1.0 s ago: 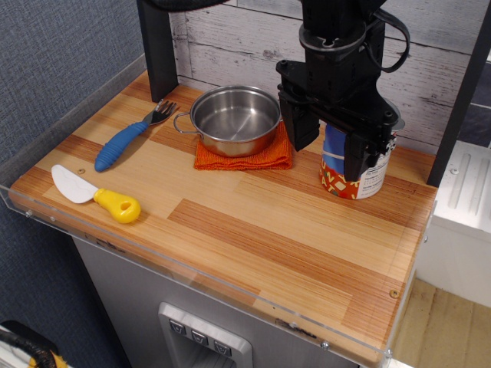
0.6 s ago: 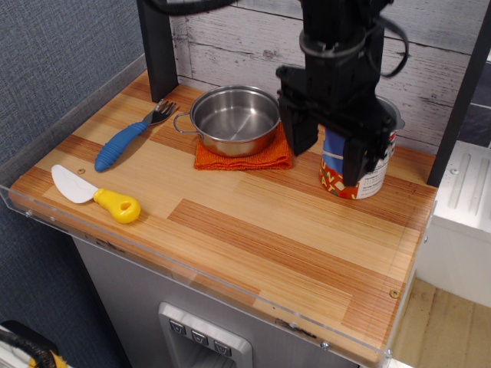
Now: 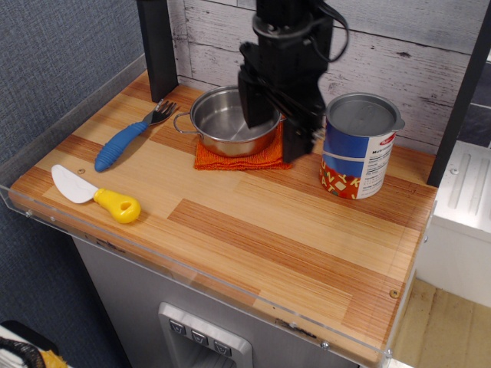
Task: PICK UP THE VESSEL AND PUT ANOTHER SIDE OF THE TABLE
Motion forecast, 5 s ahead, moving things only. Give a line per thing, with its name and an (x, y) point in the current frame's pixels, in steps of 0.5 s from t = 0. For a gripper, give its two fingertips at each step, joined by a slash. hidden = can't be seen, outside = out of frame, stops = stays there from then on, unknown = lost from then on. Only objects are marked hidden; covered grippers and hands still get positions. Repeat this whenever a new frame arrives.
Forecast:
small steel pot with two handles: (236, 121) (236, 121) (236, 121) (235, 119) (231, 113) (226, 113) (222, 103) (208, 109) (201, 169) (259, 218) (296, 252)
black robot gripper: (258, 125)/(291, 159) (233, 108)/(253, 142) (223, 114)/(239, 148) (228, 125)/(239, 149) (229, 130)/(236, 148) (229, 127)/(234, 141) (226, 115)/(230, 126) (217, 128)/(221, 139) (214, 195)/(218, 206) (266, 252)/(270, 263) (298, 294)/(301, 306)

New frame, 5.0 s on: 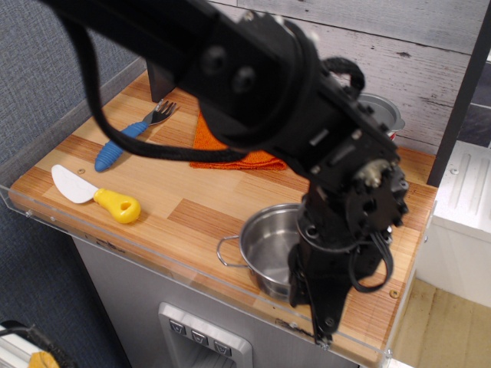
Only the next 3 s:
black robot gripper: (298, 294)/(301, 306) (304, 301)/(307, 314) (292, 286)/(302, 333) (256, 218)/(276, 271) (199, 156)/(227, 199) (168, 133)/(201, 168) (138, 110)/(174, 137)

